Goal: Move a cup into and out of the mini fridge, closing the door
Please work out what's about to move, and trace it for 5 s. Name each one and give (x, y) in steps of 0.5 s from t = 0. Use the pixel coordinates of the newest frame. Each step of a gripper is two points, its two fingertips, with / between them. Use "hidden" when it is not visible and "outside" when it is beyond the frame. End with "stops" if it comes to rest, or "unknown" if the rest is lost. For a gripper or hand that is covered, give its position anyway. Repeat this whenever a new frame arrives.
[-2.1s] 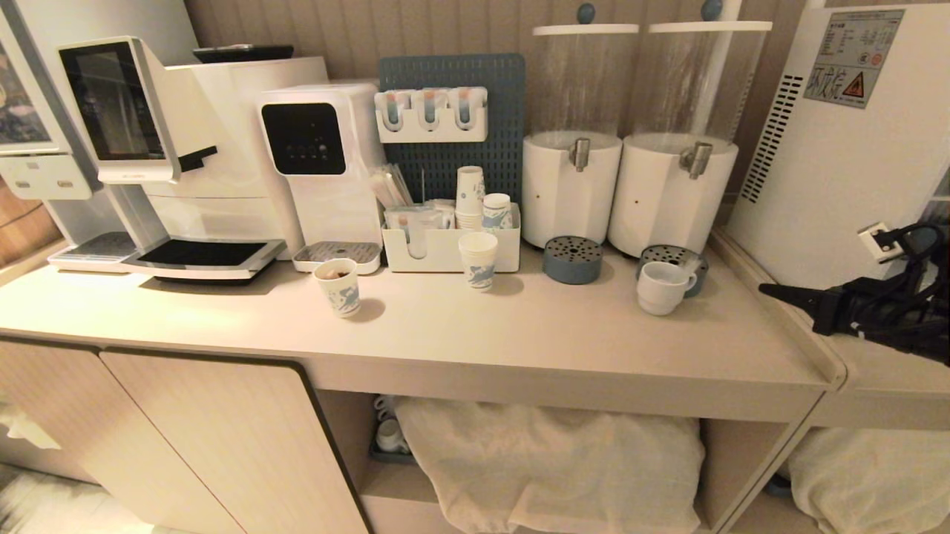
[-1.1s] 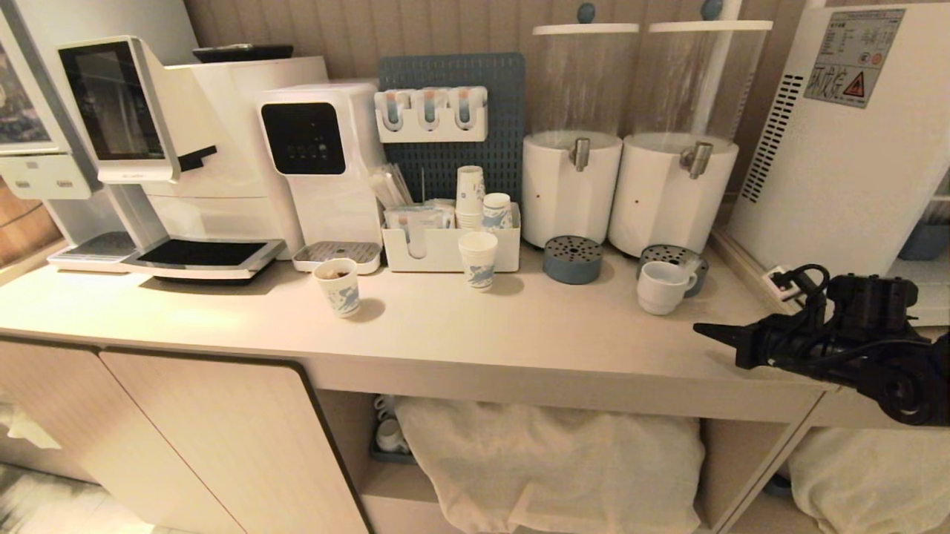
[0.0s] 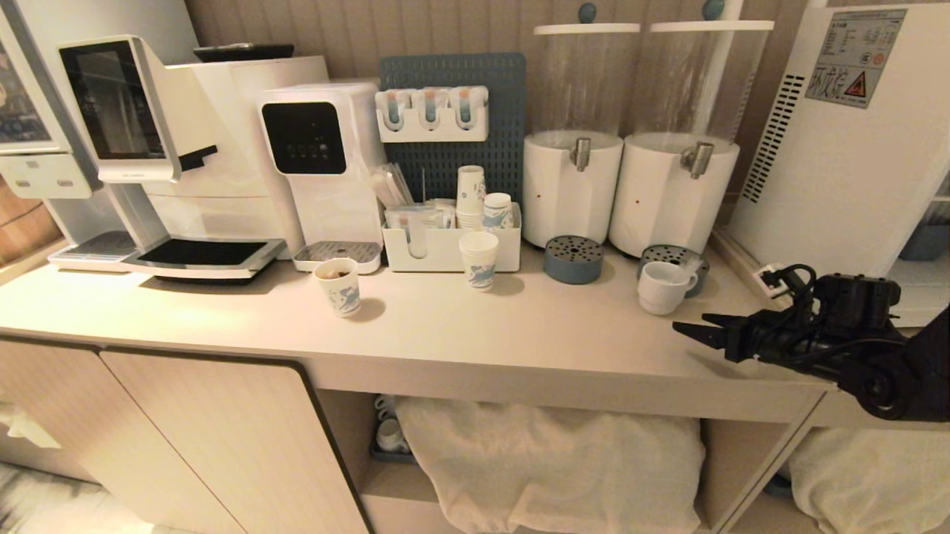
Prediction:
white ceramic cup with handle: (663, 288) (663, 288) (663, 288) (663, 288) (663, 288) (663, 288) (653, 288) (649, 288) (662, 286) (673, 280) (714, 275)
robot's right gripper: (670, 328)/(700, 318) (656, 322)/(689, 311) (649, 318)/(682, 306) (645, 310)/(679, 299) (644, 308)/(680, 297) (637, 305)/(675, 294) (631, 297)/(668, 286) (631, 297)/(668, 286) (639, 299)/(666, 292) (642, 295)/(668, 290) (659, 285)/(686, 280)

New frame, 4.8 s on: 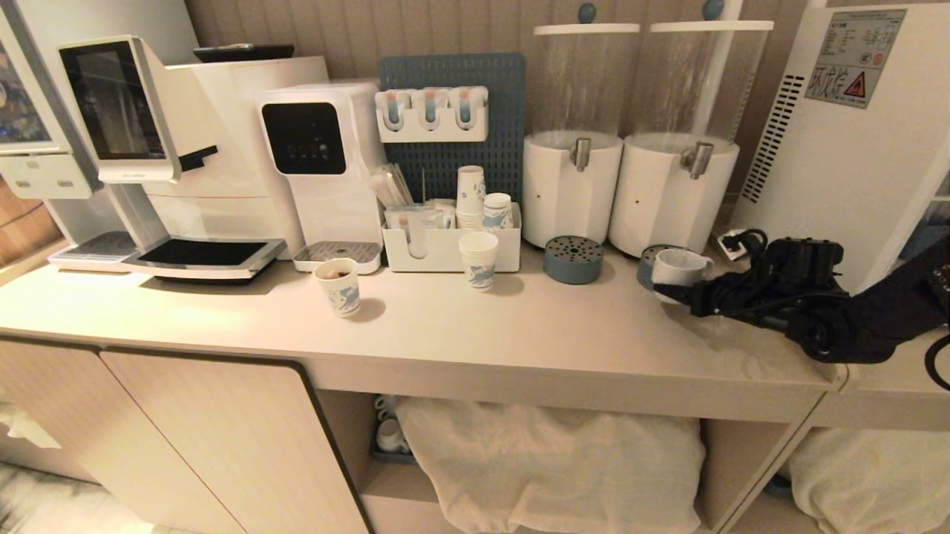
white ceramic cup with handle: (680, 276) (765, 273) (850, 270) (917, 307) (948, 423) hidden hidden hidden hidden hidden hidden
robot's right gripper: (653, 288)/(679, 283) (676, 279)/(704, 273) (748, 270)/(779, 261) (910, 334)/(922, 310) outside outside outside outside outside outside outside

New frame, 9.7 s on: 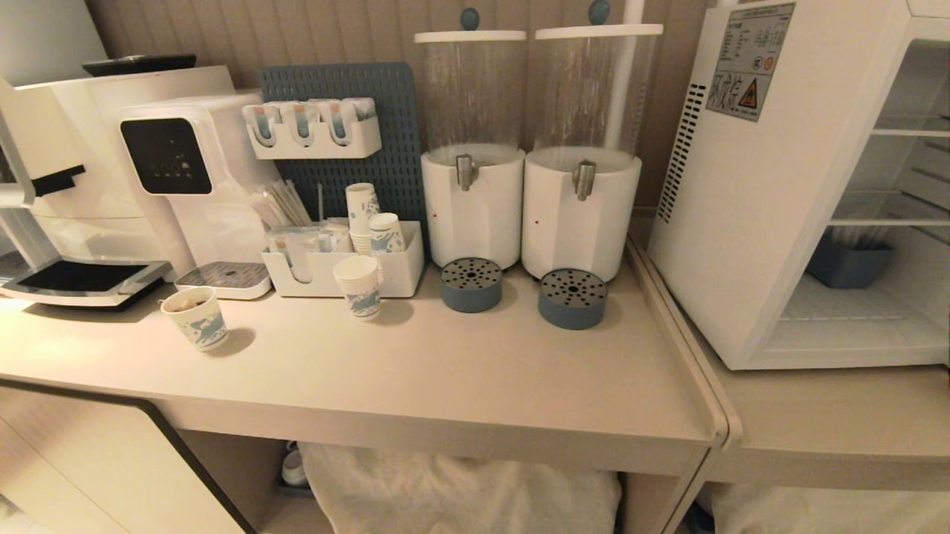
white ceramic cup with handle: hidden hidden (913, 273) (897, 286) (861, 289) (832, 292) (818, 287) (810, 280) (803, 271) stops
robot's right gripper: outside (878, 249)/(942, 266) (857, 281)/(916, 292) (842, 295)/(897, 305) (805, 296)/(853, 304) (779, 302)/(823, 309) (767, 294)/(809, 300) (759, 289)/(801, 294) (751, 293)/(790, 297) (747, 298)/(782, 301) (746, 300)/(781, 304)

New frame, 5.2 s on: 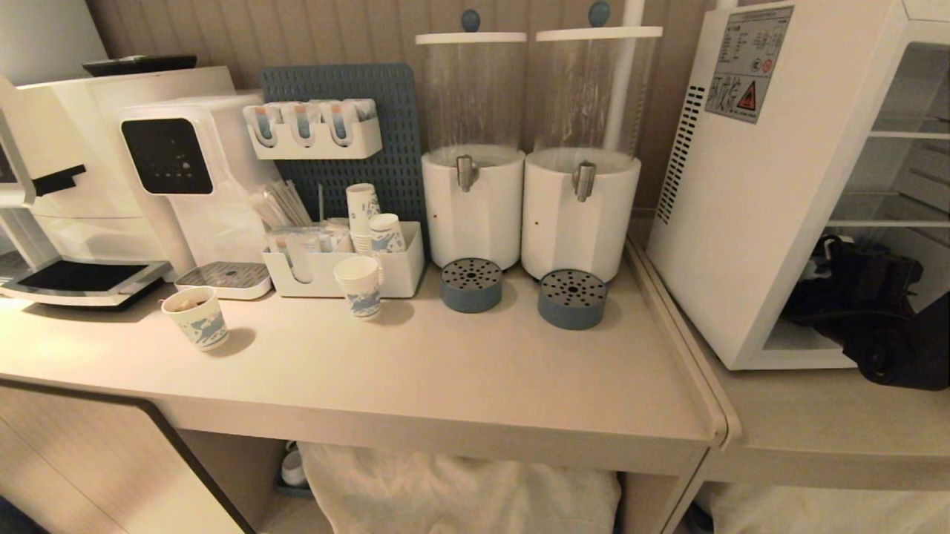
robot's right gripper: (744, 302)/(779, 305) (740, 306)/(777, 309) (736, 309)/(787, 313) (738, 314)/(794, 318) (748, 314)/(808, 319) (758, 313)/(821, 319) (797, 309)/(832, 313) (860, 307)/(862, 307) (913, 329)/(915, 329) outside outside

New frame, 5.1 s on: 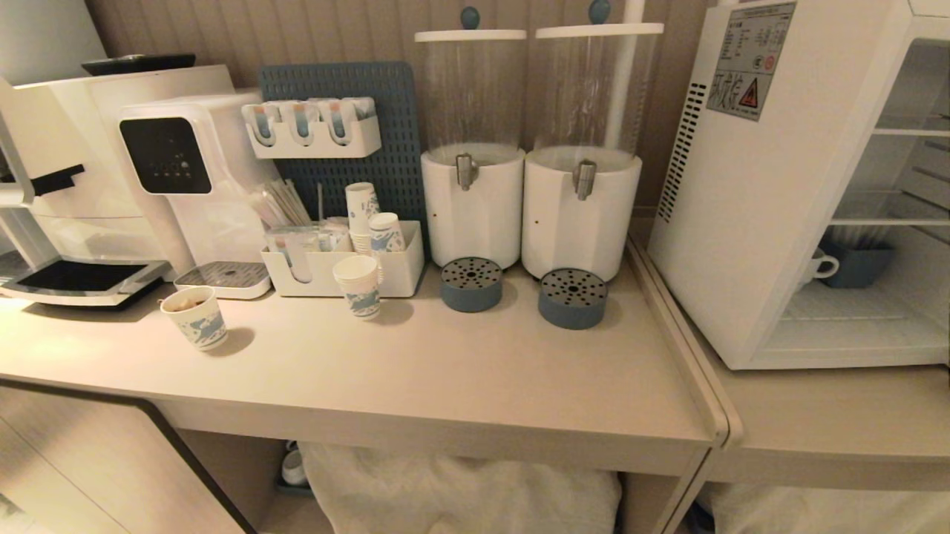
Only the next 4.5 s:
white ceramic cup with handle: (803, 267) (803, 267) (803, 267) (803, 267) (803, 267) (794, 260) (748, 234) (722, 215) (698, 211) (672, 211)

